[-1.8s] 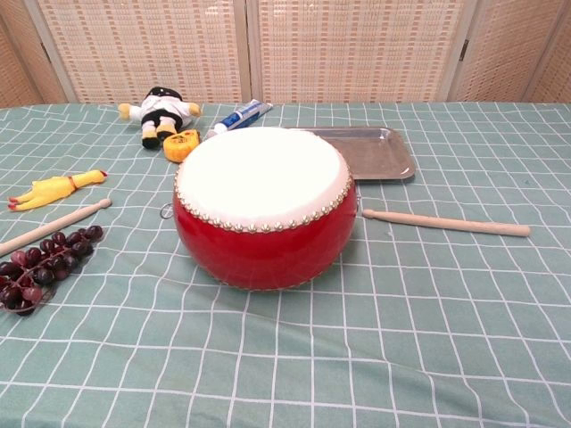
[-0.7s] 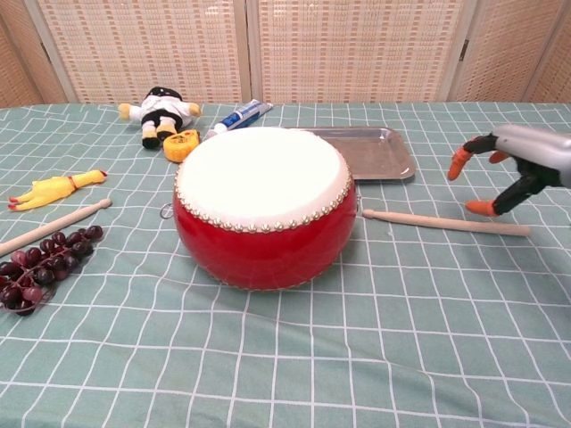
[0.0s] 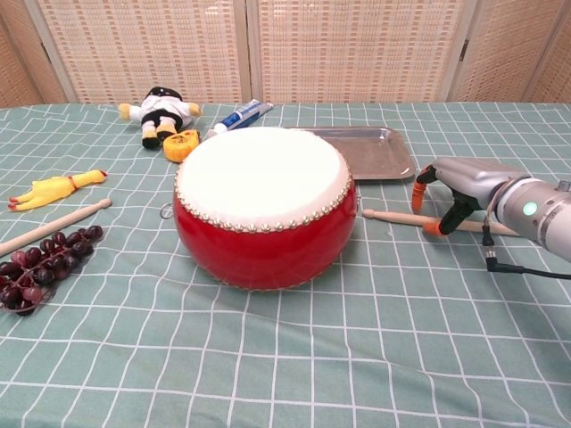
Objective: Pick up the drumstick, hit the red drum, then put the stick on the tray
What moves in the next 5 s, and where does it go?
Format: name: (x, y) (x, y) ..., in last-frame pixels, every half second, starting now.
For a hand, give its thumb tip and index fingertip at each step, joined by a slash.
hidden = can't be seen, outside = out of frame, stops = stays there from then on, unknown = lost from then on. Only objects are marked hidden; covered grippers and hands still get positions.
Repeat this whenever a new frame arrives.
wooden drumstick: (448, 224) (447, 224) (440, 193) (437, 138) (444, 148) (465, 153) (476, 162) (490, 170) (502, 177) (500, 175) (490, 152)
right robot hand: (424, 226)/(416, 211) (421, 229)/(417, 217) (421, 193)/(418, 179) (431, 134)/(431, 121) (442, 140)/(438, 133) (444, 149)/(433, 139) (433, 170)/(424, 161) (423, 190)/(420, 182) (418, 197)/(427, 192) (415, 191)/(435, 192) (411, 175)/(434, 178)

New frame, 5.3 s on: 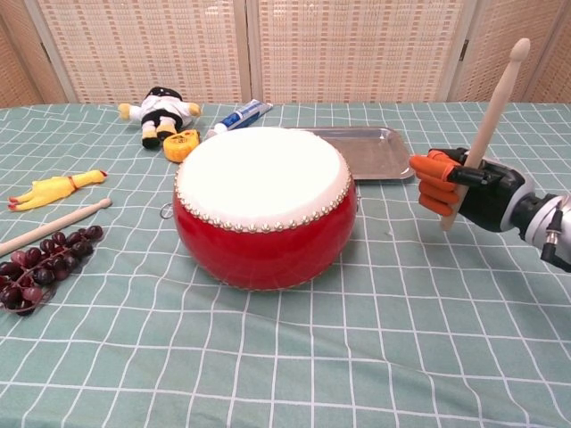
wooden drumstick: (485, 134) (475, 86) (413, 75) (367, 106) (362, 119) (355, 107) (347, 111) (343, 109) (334, 88) (341, 119) (339, 111)
right robot hand: (410, 160)/(434, 165) (415, 120)/(432, 119) (390, 98)/(398, 86) (373, 108)/(370, 89) (370, 118)/(364, 100) (366, 115)/(363, 99) (365, 123)/(366, 112) (358, 122)/(362, 112) (347, 104)/(353, 94) (357, 126)/(362, 116) (353, 124)/(359, 113)

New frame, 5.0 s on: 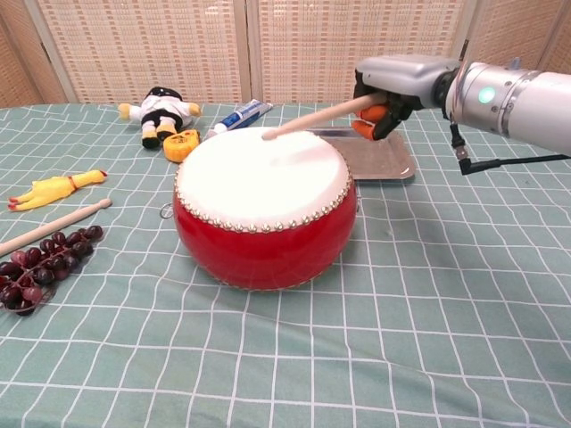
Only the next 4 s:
wooden drumstick: (339, 111) (337, 92) (340, 100) (353, 112) (364, 102) (336, 121) (332, 163) stops
right robot hand: (353, 124)/(359, 113) (351, 109)/(357, 99) (356, 112)/(361, 103) (369, 123)/(374, 113) (379, 123)/(383, 112) (354, 139)/(357, 129) (342, 153)/(337, 111) (364, 124)/(356, 93) (551, 129)/(528, 78)

